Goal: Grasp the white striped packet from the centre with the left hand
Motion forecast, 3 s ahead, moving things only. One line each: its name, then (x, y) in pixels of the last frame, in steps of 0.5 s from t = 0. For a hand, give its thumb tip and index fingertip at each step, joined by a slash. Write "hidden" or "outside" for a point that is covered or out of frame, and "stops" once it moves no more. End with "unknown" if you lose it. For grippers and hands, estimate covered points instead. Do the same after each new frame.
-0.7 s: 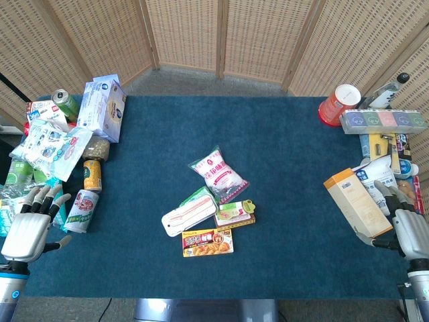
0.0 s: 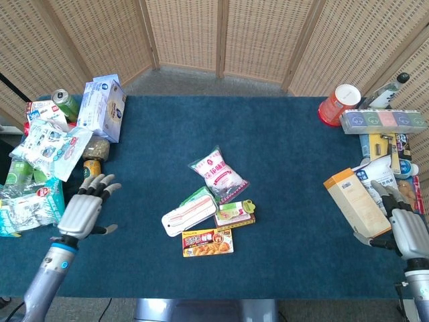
white striped packet: (190, 215) (190, 215) (190, 215) (190, 214) (187, 211) (185, 204) (182, 187)
left hand: (117, 226)/(121, 185) (178, 225)/(190, 186) (192, 227)/(205, 189) (192, 227)/(204, 191) (190, 225)/(200, 192) (183, 218)/(196, 185) (177, 204)/(190, 168)

